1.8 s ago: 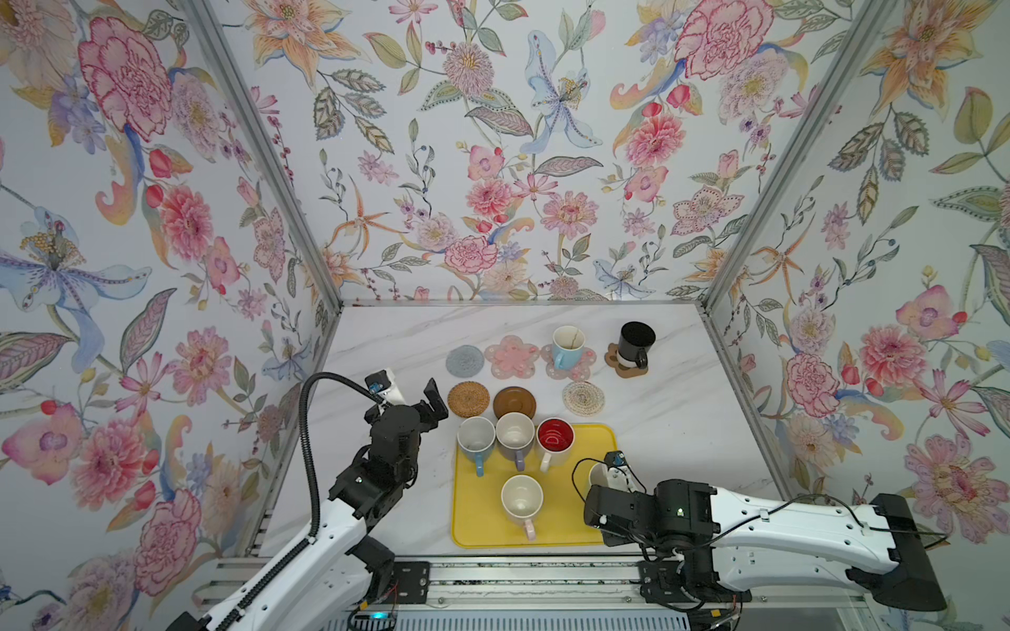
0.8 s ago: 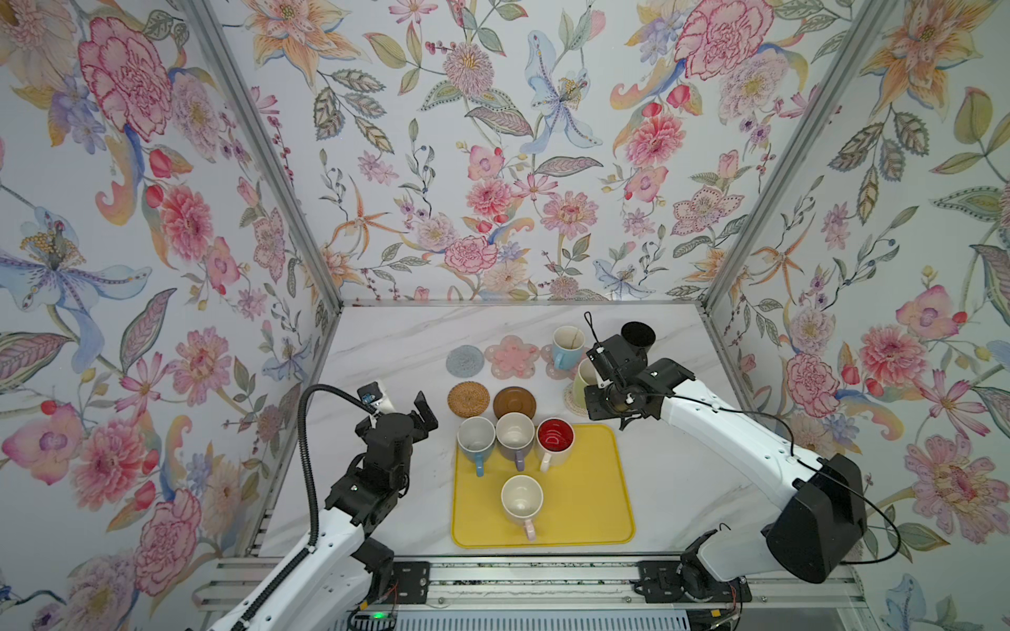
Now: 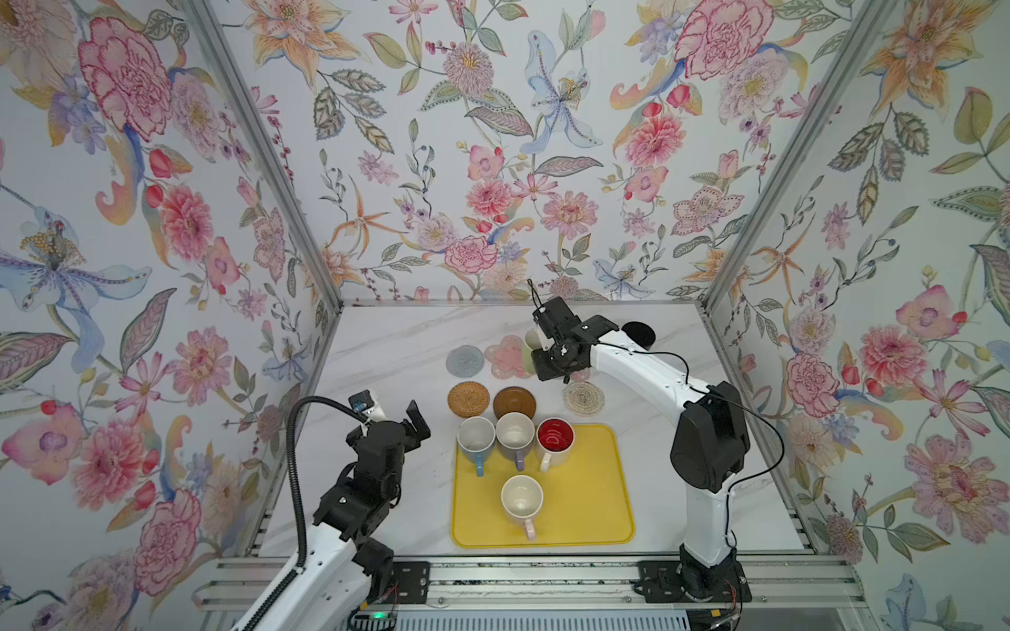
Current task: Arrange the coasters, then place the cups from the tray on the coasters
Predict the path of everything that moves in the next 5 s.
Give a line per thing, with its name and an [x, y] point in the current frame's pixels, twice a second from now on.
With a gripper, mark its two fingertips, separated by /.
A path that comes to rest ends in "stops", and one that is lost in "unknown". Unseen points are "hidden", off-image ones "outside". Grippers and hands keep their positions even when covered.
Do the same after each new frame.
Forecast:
light green mug: [537, 350] [525, 346] [516, 338] stops
right gripper: [540, 366]/[548, 363] [528, 361]/[536, 357] [519, 352]/[527, 349] [518, 352]/[526, 349] [517, 352]/[525, 349] [516, 353]/[524, 350] [516, 357]/[524, 353] [514, 356]/[526, 352] [513, 332]/[533, 327] [534, 348]/[559, 340] [557, 366]/[585, 360]

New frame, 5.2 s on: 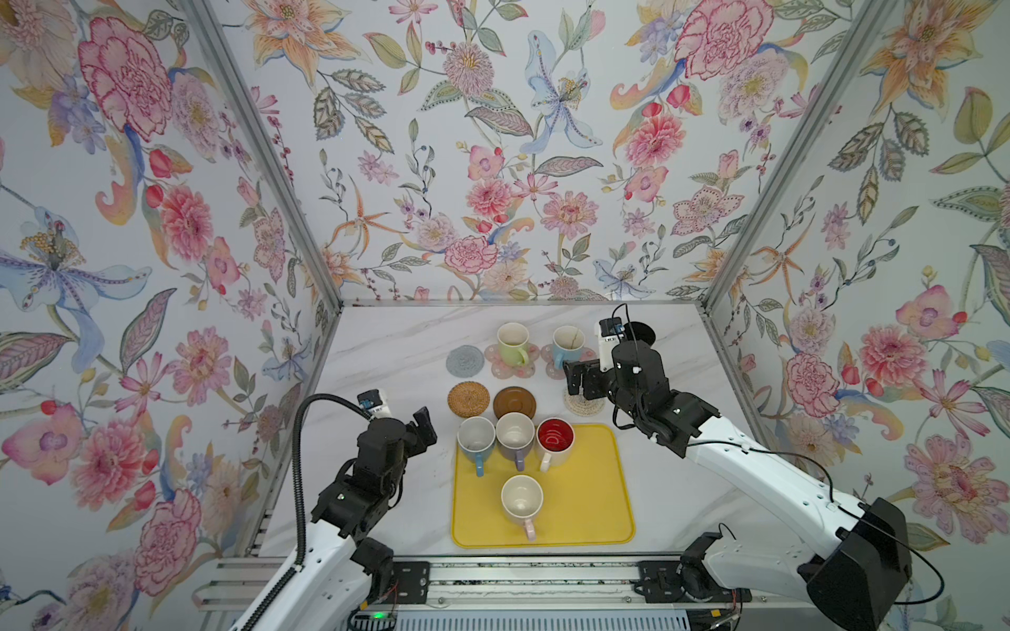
left gripper: [425, 407]/[387, 399] [447, 426]/[412, 418] [475, 451]/[447, 442] [484, 462]/[467, 455] [489, 463]/[471, 459] [489, 464]/[473, 461] [486, 464]/[475, 462] [484, 464]/[477, 462] [481, 463]/[473, 461] [469, 447]/[462, 446] [457, 412]/[449, 411]
right gripper: [565, 364]/[593, 360] [567, 368]/[595, 363] [567, 371]/[595, 364] [567, 372]/[596, 367] [570, 376]/[599, 371] [572, 378]/[601, 373] stops

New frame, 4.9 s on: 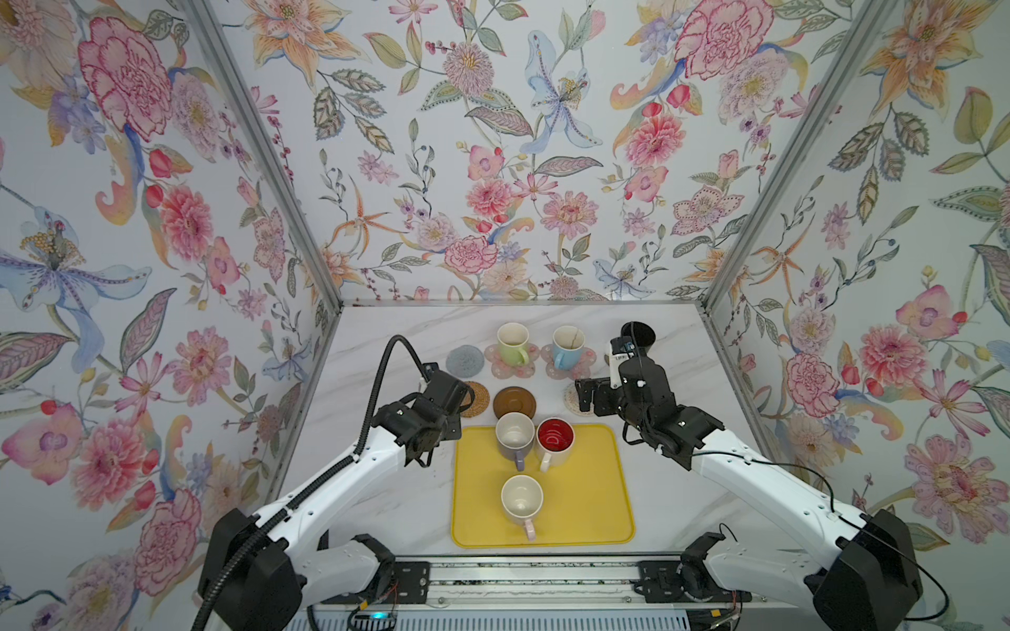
left gripper: [456, 420]/[448, 418] [464, 375]/[457, 374] [469, 359]/[461, 359] [469, 358]/[461, 358] [469, 357]/[461, 357] [469, 357]/[461, 357] [471, 358]/[460, 358] [478, 352]/[453, 352] [465, 343]/[434, 339] [433, 379]/[395, 372] [421, 394]/[379, 385]
right gripper: [576, 380]/[604, 375] [588, 388]/[619, 383] [597, 398]/[629, 392] [600, 399]/[632, 394] [603, 401]/[634, 396] [603, 401]/[634, 396] [603, 401]/[635, 396] [604, 401]/[635, 396] [594, 410]/[624, 404] [572, 437]/[599, 430] [545, 476]/[569, 468]

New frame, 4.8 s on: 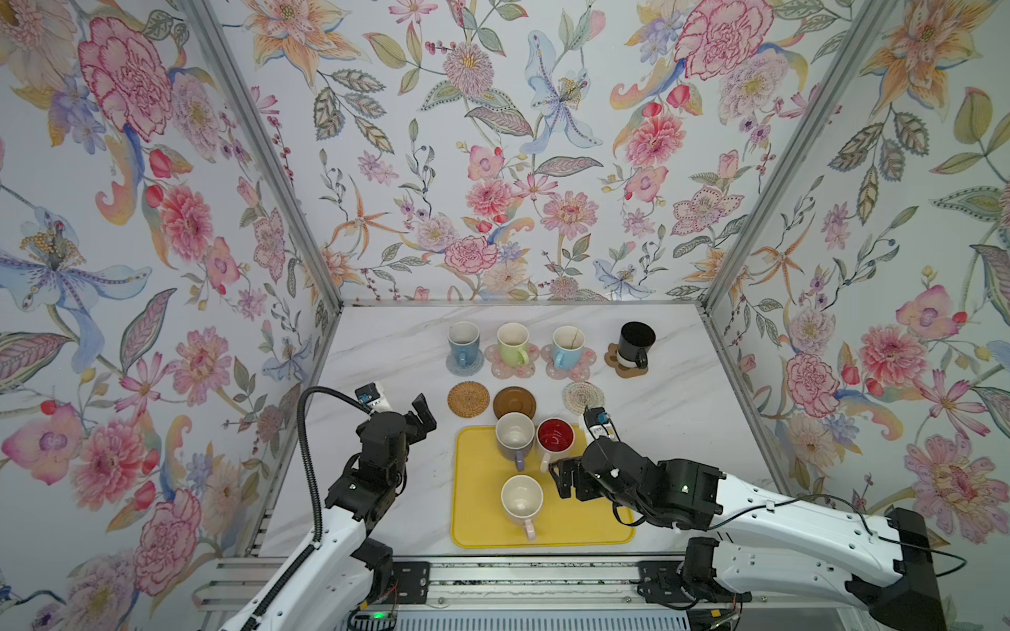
cream mug with pink handle: [522, 500] [522, 500] [522, 500] [522, 500] [522, 500] [522, 499] [519, 496] [503, 473] [483, 429] [467, 393] [466, 383]
left gripper: [421, 394]/[380, 385] [419, 394]/[377, 385] [417, 393]/[375, 385] [415, 393]/[373, 385] [414, 393]/[371, 386] [413, 394]/[370, 387] [412, 396]/[369, 389] [410, 398]/[366, 393] [407, 400]/[362, 396] stops
right gripper: [549, 467]/[574, 457] [538, 496]/[559, 488] [526, 524]/[544, 519] [524, 529]/[539, 525] [524, 529]/[536, 525] [523, 527]/[533, 524] [521, 525]/[529, 522] [508, 504]/[516, 501] [491, 459]/[499, 456] [475, 418]/[483, 415] [469, 409]/[477, 405]

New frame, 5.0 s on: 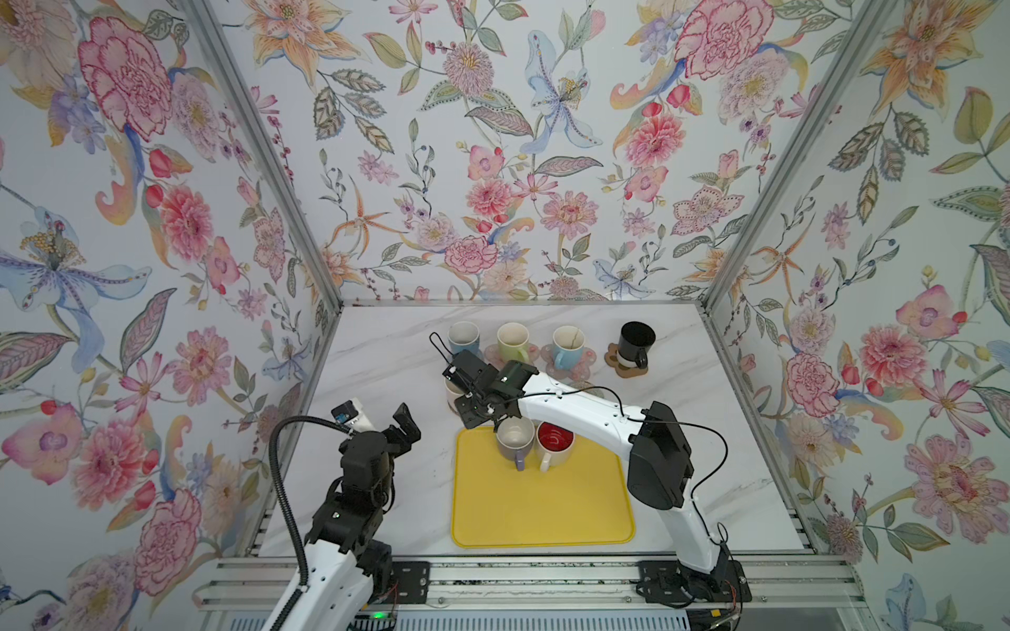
left gripper: [404, 402]/[358, 401] [405, 404]/[358, 402] [406, 406]/[358, 402] [406, 407]/[358, 402] [405, 407]/[358, 403] [404, 408]/[358, 403] [404, 409]/[358, 404] [405, 409]/[360, 403] [408, 407]/[364, 402] [419, 407]/[376, 400] [452, 416]/[413, 405]
right gripper: [469, 409]/[477, 405] [470, 403]/[477, 400] [470, 399]/[478, 396] [470, 397]/[478, 394] [470, 397]/[478, 393] [469, 398]/[479, 395] [464, 395]/[479, 390] [483, 389]/[506, 383] [546, 386]/[575, 382] [583, 384]/[617, 382] [582, 383]/[617, 382]

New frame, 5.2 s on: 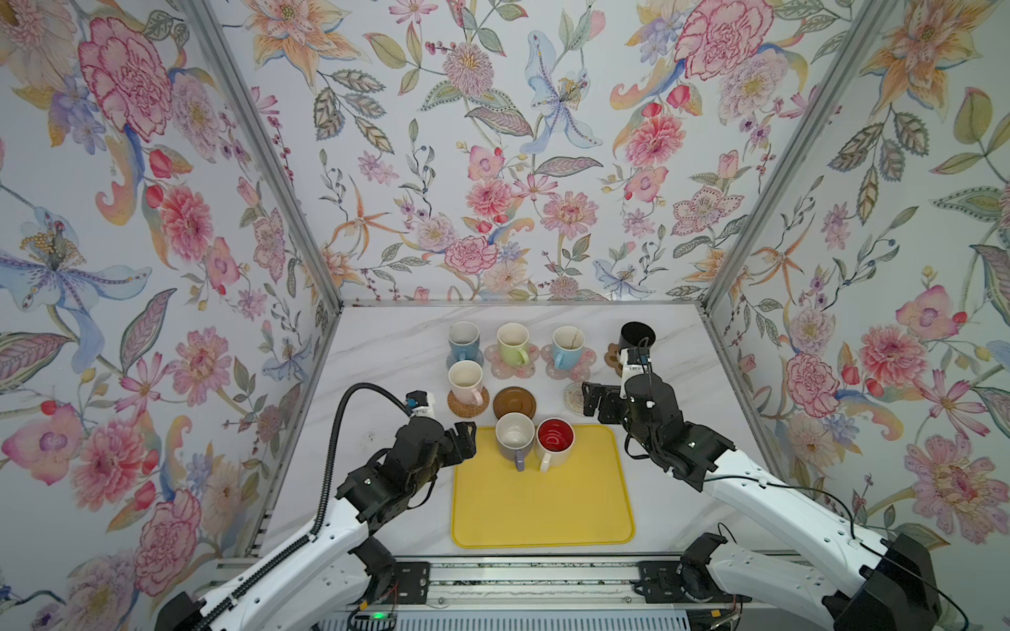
lavender mug: [514, 437] [514, 437] [514, 437] [514, 437] [514, 437] [514, 437] [514, 437] [514, 437] [508, 432] [505, 412] hidden
left gripper: [473, 423]/[436, 410] [509, 447]/[484, 439] [530, 461]/[510, 456] [532, 464]/[514, 461] [530, 465]/[516, 462] [526, 464]/[516, 462] [524, 464]/[516, 462] [522, 464]/[514, 462] [513, 461]/[505, 459] [510, 437]/[502, 435] [520, 419]/[512, 417]
right gripper: [582, 383]/[617, 382] [587, 388]/[622, 385] [593, 391]/[630, 388] [597, 390]/[634, 388] [598, 390]/[636, 388] stops

